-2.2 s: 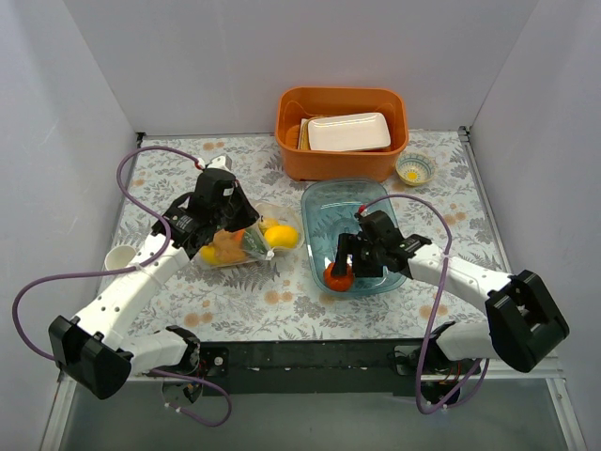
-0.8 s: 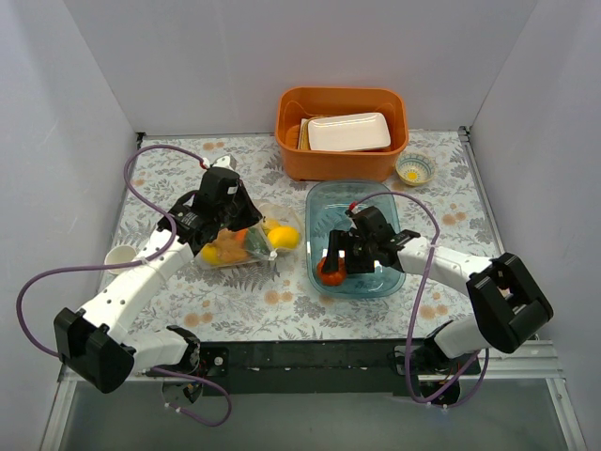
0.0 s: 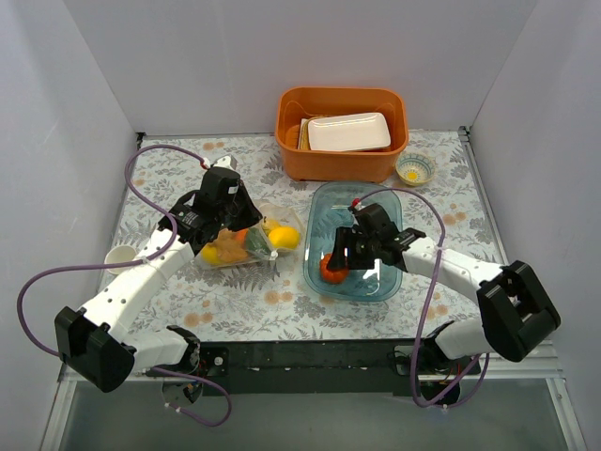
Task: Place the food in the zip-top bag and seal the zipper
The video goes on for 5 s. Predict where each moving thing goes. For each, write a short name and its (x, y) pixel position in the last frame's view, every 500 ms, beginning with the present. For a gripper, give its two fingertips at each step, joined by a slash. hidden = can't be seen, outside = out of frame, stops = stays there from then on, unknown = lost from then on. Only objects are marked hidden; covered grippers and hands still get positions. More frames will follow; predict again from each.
small orange toy pumpkin: (333, 269) (336, 254) (323, 238) (311, 233) (293, 224) (272, 217) (256, 212) (247, 214) (239, 215) stops
robot's left gripper: (259, 215)/(261, 215) (259, 215)/(261, 215) (259, 215)/(261, 215) (260, 216)/(262, 215) (260, 216)/(262, 215) (258, 214)/(260, 214) (249, 207)/(251, 206) (237, 203)/(238, 203) stops
robot's right gripper: (329, 266)/(346, 266) (331, 252)/(349, 252) (318, 235)/(335, 235) (308, 230)/(323, 231) (290, 219)/(304, 220) (265, 220)/(278, 220) (251, 219)/(271, 216) (265, 206)/(286, 202) (292, 240)/(307, 239) (291, 242)/(301, 242) (293, 236)/(302, 235)

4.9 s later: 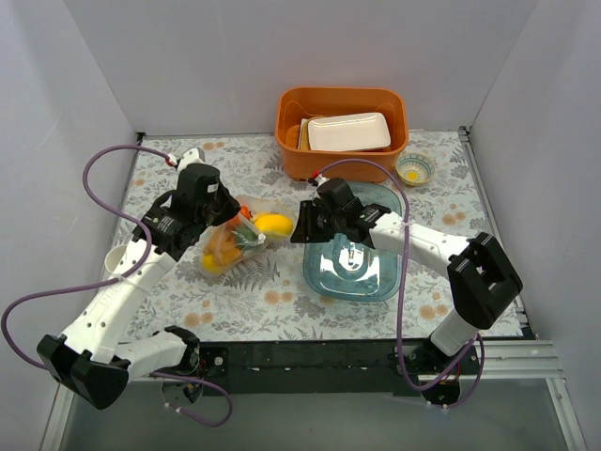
small orange toy pumpkin: (239, 216) (242, 218) (242, 219) (242, 220) (243, 215) (269, 186) (272, 196) stops
clear zip-top bag with toy food: (243, 233) (245, 234) (246, 235) (246, 235) (247, 231) (272, 199) (274, 209) stops
robot's left gripper: (236, 203)/(237, 202) (235, 203)/(237, 202) (236, 203)/(238, 202) (237, 204)/(239, 203) (239, 204)/(241, 203) (244, 188)/(247, 187) (223, 208)/(233, 204) (230, 237)/(245, 230) (238, 227)/(253, 219) (233, 226)/(248, 217) (243, 221)/(245, 220)
robot's right gripper: (291, 239)/(300, 239) (297, 223)/(307, 223) (299, 229)/(309, 229) (297, 234)/(304, 235) (292, 220)/(292, 220) (272, 174)/(272, 174) (289, 187)/(289, 187) stops

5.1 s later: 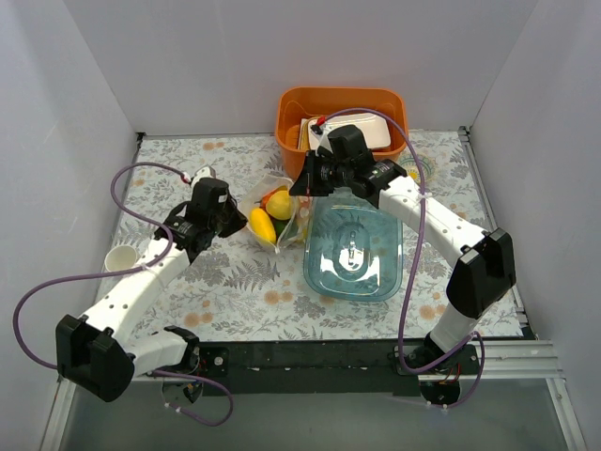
small orange toy pumpkin: (273, 200) (243, 201) (273, 206) (278, 204) (279, 204) (279, 204) (279, 205) (278, 207) stops
clear zip-top bag with toy food: (275, 213) (247, 214) (269, 221) (275, 221) (276, 220) (278, 219) (282, 222) (284, 222) (286, 222) stops
robot's left gripper: (244, 219)/(246, 218) (241, 182)/(242, 181) (257, 212)/(259, 211) (264, 207)/(266, 206) (265, 206)/(267, 205) (282, 211)/(283, 211) (292, 214)/(294, 213) (282, 209)/(299, 202) (263, 241)/(278, 229) (279, 268)/(289, 253) (290, 265)/(297, 254)
robot's right gripper: (291, 191)/(291, 191) (284, 196)/(284, 196) (282, 210)/(295, 212) (298, 209)/(315, 210) (308, 219)/(312, 219) (304, 210)/(304, 210) (298, 206)/(298, 206) (303, 207)/(303, 207) (309, 210)/(309, 210) (315, 215)/(315, 215) (316, 215)/(316, 215)

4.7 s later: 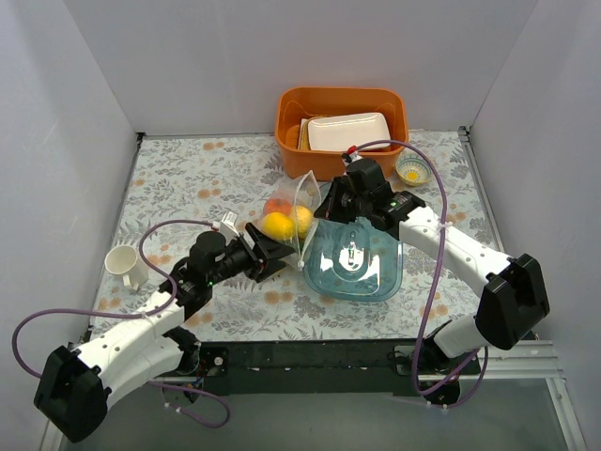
clear zip-top bag with toy food: (289, 222) (289, 222) (289, 222) (290, 223) (293, 226) (298, 231) (298, 231) (294, 232) stops
robot's left gripper: (285, 263)/(294, 249) (289, 263)/(294, 255) (289, 262)/(293, 256) (289, 254)/(290, 253) (291, 239)/(293, 238) (285, 261)/(295, 254) (296, 255)/(297, 254) stops
robot's right gripper: (316, 213)/(316, 213) (317, 216)/(317, 216) (316, 216)/(316, 216) (317, 219)/(317, 219) (323, 229)/(323, 229) (330, 240)/(330, 240) (329, 238)/(336, 240) (315, 246)/(328, 250) (300, 262)/(310, 265) (299, 262)/(307, 264) (300, 262)/(304, 264)

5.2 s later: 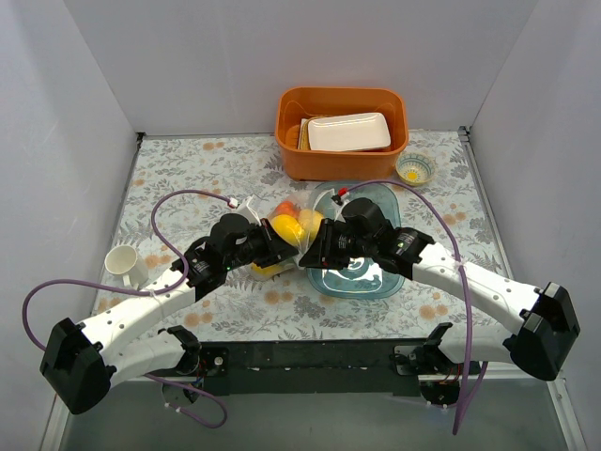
robot's left gripper: (297, 250)/(298, 250) (297, 251)/(298, 250) (296, 251)/(297, 250) (296, 250)/(297, 250) (296, 250)/(297, 250) (293, 261)/(299, 257) (300, 255)/(301, 254) (299, 258)/(300, 257) (295, 261)/(302, 256) (296, 266)/(301, 261) (300, 263)/(304, 258)
robot's right gripper: (299, 262)/(305, 264) (301, 263)/(304, 263) (300, 260)/(307, 262) (299, 262)/(307, 264) (303, 264)/(303, 264) (305, 262)/(305, 262) (304, 262)/(304, 262) (309, 257)/(309, 257) (310, 253)/(310, 253) (310, 260)/(310, 260) (308, 259)/(308, 259)

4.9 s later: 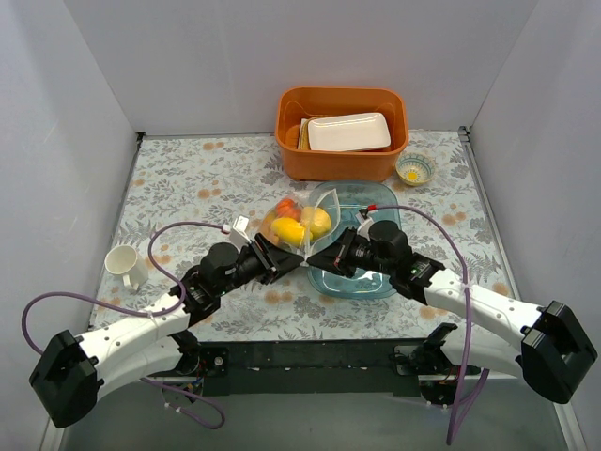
robot's left gripper: (299, 262)/(303, 257) (301, 265)/(305, 260) (299, 258)/(302, 253) (300, 256)/(303, 253) (301, 260)/(303, 257) (302, 260)/(303, 259) (303, 262)/(304, 261) (305, 267)/(306, 266) (303, 270)/(304, 269) (297, 273)/(298, 272) (293, 273)/(294, 272)
robot's right gripper: (308, 260)/(308, 260) (308, 258)/(308, 258) (308, 258)/(308, 258) (308, 259)/(308, 259) (308, 259)/(308, 259) (308, 259)/(308, 259) (308, 256)/(308, 256) (311, 254)/(311, 254) (314, 248)/(314, 248) (320, 243)/(320, 243) (324, 237)/(324, 237)

